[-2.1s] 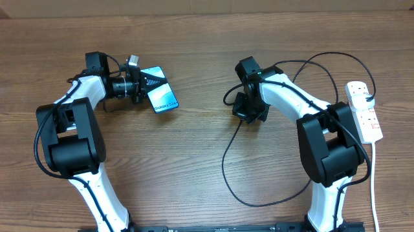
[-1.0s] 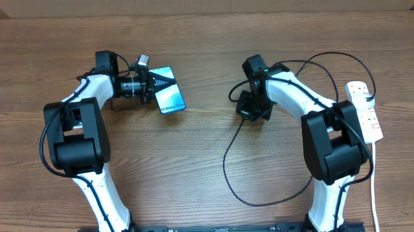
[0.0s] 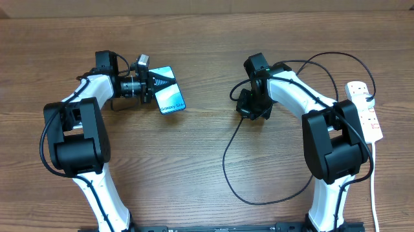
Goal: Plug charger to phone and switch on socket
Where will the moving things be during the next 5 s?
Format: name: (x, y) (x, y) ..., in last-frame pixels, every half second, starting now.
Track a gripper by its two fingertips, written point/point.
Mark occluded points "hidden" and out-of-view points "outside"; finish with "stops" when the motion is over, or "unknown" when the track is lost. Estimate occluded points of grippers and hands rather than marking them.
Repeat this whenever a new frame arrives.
blue Galaxy smartphone: (167, 90) (167, 89) (166, 86) (173, 84) (183, 84) (188, 85) (190, 86) (197, 88) stops
black charger cable plug: hidden (235, 113) (225, 116) (220, 118) (215, 121) (209, 124) (206, 126) stops
robot's left gripper: (174, 83)/(174, 83) (174, 82)/(174, 82) (174, 78)/(174, 77) (175, 76)/(175, 76) (192, 77)/(192, 77) (197, 78)/(197, 78) (200, 79)/(200, 79) (205, 81)/(205, 81) stops
robot's right gripper: (245, 116)/(245, 116) (239, 115)/(239, 115) (225, 119)/(225, 119) (221, 119)/(221, 119) (215, 126)/(215, 126) (210, 129)/(210, 129) stops

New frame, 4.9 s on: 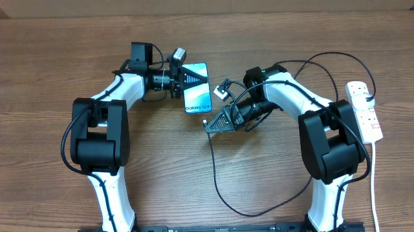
black charger cable plug: (206, 126) (206, 126) (205, 123) (203, 119) (202, 116) (202, 116) (202, 116) (201, 115) stops
robot's right gripper: (208, 131)/(208, 131) (208, 131)/(208, 131) (206, 128)/(206, 128) (203, 122)/(203, 122) (203, 121)/(203, 121) (203, 121)/(203, 121) (203, 120)/(203, 120) (202, 120)/(202, 120) stops

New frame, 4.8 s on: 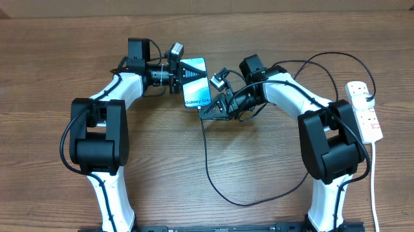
blue Galaxy smartphone: (195, 82) (195, 82) (195, 82) (196, 82) (196, 82) (197, 82) (197, 81) (197, 80) (192, 78) (185, 76) (185, 76)
robot's left gripper: (205, 76)/(205, 76) (205, 76)/(205, 76) (205, 76)/(205, 76) (206, 76)/(206, 76) (206, 75)/(206, 75) (206, 75)/(206, 75) (206, 74)/(206, 74) (206, 74)/(206, 74) (205, 73)/(205, 73) (184, 66)/(184, 66) (197, 70)/(197, 70)

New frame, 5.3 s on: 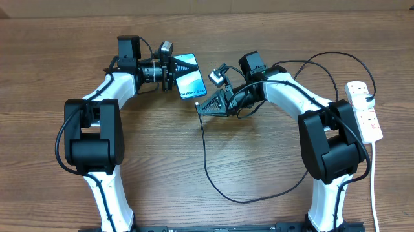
blue Galaxy smartphone: (190, 77) (190, 77) (192, 77) (195, 76) (198, 75) stops
black charger cable plug: (198, 109) (200, 107) (202, 105) (202, 105) (202, 105) (203, 104) (204, 104) stops
robot's left gripper: (196, 70)/(196, 70) (197, 70)/(197, 70) (201, 72)/(201, 72) (202, 70)/(202, 69) (207, 69)/(207, 69) stops
robot's right gripper: (200, 113)/(200, 113) (200, 112)/(200, 112) (203, 109)/(203, 109) (203, 109)/(203, 109) (203, 109)/(203, 109) (203, 109)/(203, 109) (205, 107)/(205, 107) stops

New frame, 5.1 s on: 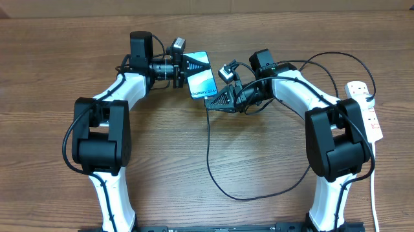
robot's left gripper: (208, 69)/(208, 69) (209, 69)/(209, 68) (210, 67)/(210, 66) (210, 67)/(210, 66) (209, 64)/(209, 63) (218, 72)/(218, 71) stops
robot's right gripper: (208, 107)/(208, 107) (208, 107)/(208, 107) (208, 106)/(208, 106) (208, 105)/(208, 105) (206, 101)/(206, 101) (208, 91)/(211, 102) (212, 93)/(214, 106) (223, 103)/(226, 113) (235, 100)/(236, 101) (235, 101)/(235, 101) (219, 108)/(223, 111)

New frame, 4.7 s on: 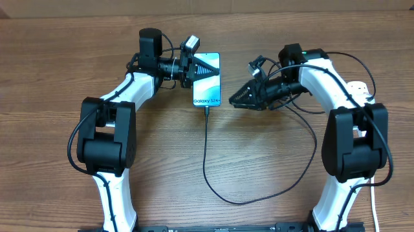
blue Galaxy smartphone: (206, 79) (204, 79) (202, 75) (201, 74) (200, 73) (199, 71) (199, 71) (204, 75) (208, 79) stops
black charger cable plug: (207, 111) (204, 109) (205, 104) (206, 103) (205, 102) (203, 101) (202, 101) (206, 105) (208, 108) stops
robot's left gripper: (217, 73)/(217, 73) (214, 72)/(214, 72) (211, 67)/(211, 67) (211, 67)/(211, 67) (211, 68)/(211, 68) (209, 66)/(209, 66) (209, 64)/(209, 64) (208, 63)/(208, 63) (219, 73)/(219, 73) stops
robot's right gripper: (231, 102)/(234, 105) (213, 110)/(218, 113) (216, 103)/(218, 106) (205, 103)/(207, 105) (206, 103)/(206, 103) (204, 101)/(204, 101) (203, 99)/(203, 99) (203, 97)/(203, 97) (203, 85)/(213, 96) (230, 91)/(238, 104) (233, 102)/(247, 112)

